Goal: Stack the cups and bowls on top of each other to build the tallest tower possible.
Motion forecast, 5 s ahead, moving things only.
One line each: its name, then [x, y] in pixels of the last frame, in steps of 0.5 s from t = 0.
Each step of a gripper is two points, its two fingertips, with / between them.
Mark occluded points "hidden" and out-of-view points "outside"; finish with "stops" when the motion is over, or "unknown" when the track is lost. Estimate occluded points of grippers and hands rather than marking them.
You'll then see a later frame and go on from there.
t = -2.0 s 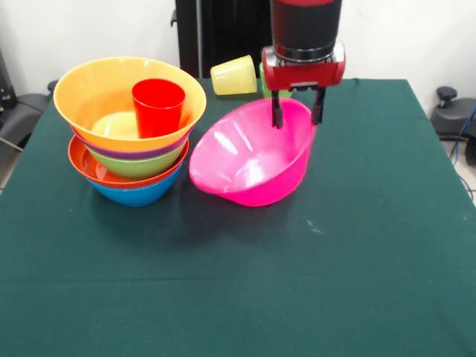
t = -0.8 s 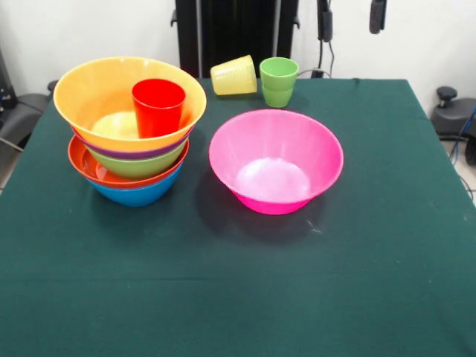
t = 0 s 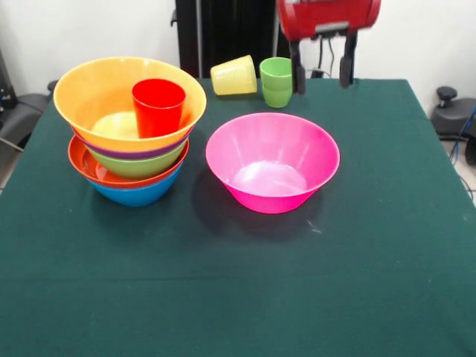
pink bowl: [272, 162] [272, 162] [272, 162] [272, 162] [272, 162] [272, 162] [272, 162] [284, 158] [293, 156] stops
gripper: [346, 86]/[311, 91] [340, 110]/[309, 116] [356, 115]/[327, 121] [360, 114]/[332, 120] [338, 124]/[311, 130] [316, 132]/[290, 137] [317, 135]/[293, 141] [325, 136]/[303, 142] [335, 124]/[312, 130] [346, 126]/[323, 131] [356, 129]/[332, 135]

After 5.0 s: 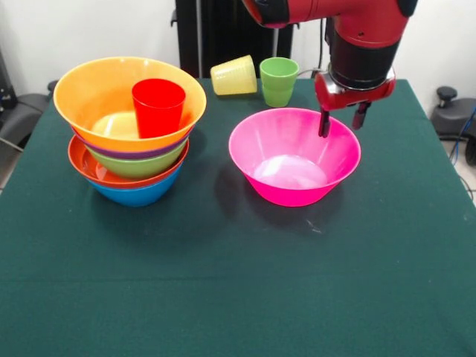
pink bowl: [295, 156] [295, 156] [303, 155] [311, 150] stops
gripper: [357, 129]/[332, 135] [352, 134]/[328, 139] [335, 172]/[313, 177] [331, 155]/[310, 160] [331, 126]/[308, 130] [336, 126]/[313, 130] [348, 121]/[323, 125] [356, 103]/[330, 107] [390, 119]/[358, 125] [404, 110]/[370, 118] [413, 104]/[383, 112]

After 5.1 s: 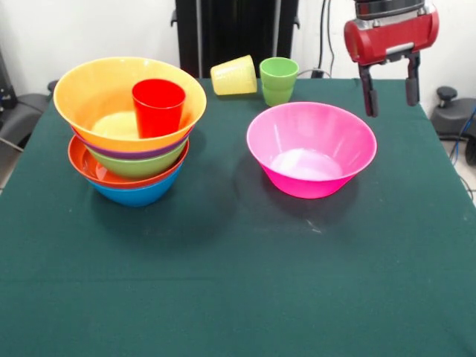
gripper: [414, 104]/[384, 112] [425, 105]/[399, 113] [389, 112]/[363, 120] [324, 112]/[295, 119] [312, 112]/[283, 119] [340, 109]/[312, 118] [346, 106]/[319, 114] [352, 104]/[326, 113] [370, 102]/[345, 111] [373, 106]/[349, 115] [371, 121]/[349, 130]

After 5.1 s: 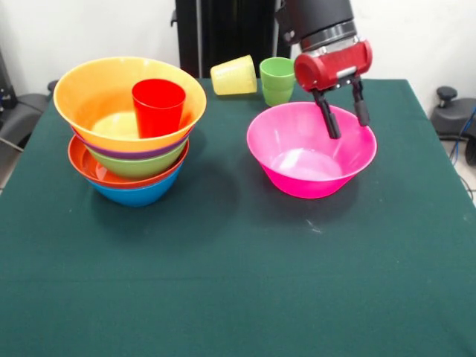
pink bowl: [312, 149] [312, 149] [312, 149] [312, 149] [312, 149] [312, 149] [312, 149] [305, 150] [295, 153] [290, 156] [287, 156]
gripper: [363, 126]/[342, 135] [349, 130]/[330, 139] [348, 130]/[330, 139] [356, 121]/[333, 130] [385, 109]/[361, 118] [391, 117]/[367, 126] [383, 130]/[365, 138] [355, 135]/[336, 142] [343, 152]/[325, 158] [333, 159]/[318, 165] [329, 160]/[314, 165]

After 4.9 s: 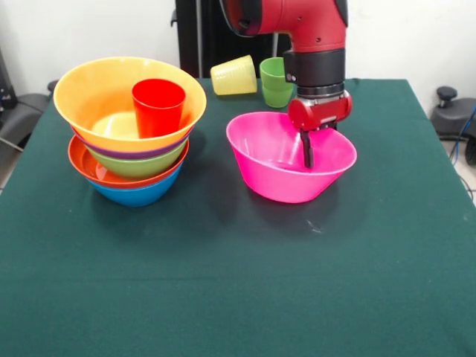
pink bowl: [290, 156] [281, 157] [271, 162] [266, 161] [275, 167] [286, 154] [293, 116] [296, 61] [240, 22] [151, 3] [135, 2]
gripper: [332, 160]/[317, 165] [327, 161]/[313, 165] [323, 168]/[315, 170] [321, 165]/[318, 165] [334, 165]/[334, 165] [347, 161]/[347, 161] [358, 117]/[358, 117] [370, 53]/[370, 53] [335, 10]/[335, 10] outside outside

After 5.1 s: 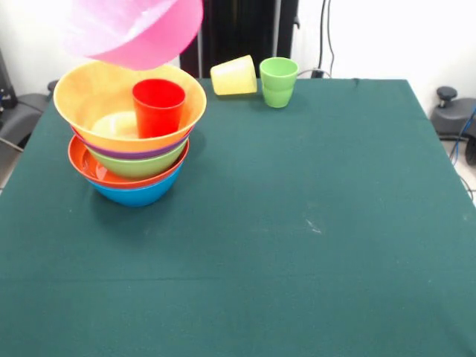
pink bowl: [136, 3] [166, 27] [166, 30] [121, 19] [127, 22] [133, 26] [118, 24] [113, 25] [114, 31] [117, 40] [115, 44]
gripper: outside [241, 22]/[241, 22] [232, 22]/[232, 22] [186, 5]/[186, 5] [194, 4]/[194, 4] [205, 9]/[205, 9] [183, 6]/[183, 6] [178, 5]/[178, 5] [183, 12]/[183, 12] [183, 24]/[183, 24] [179, 25]/[179, 25]

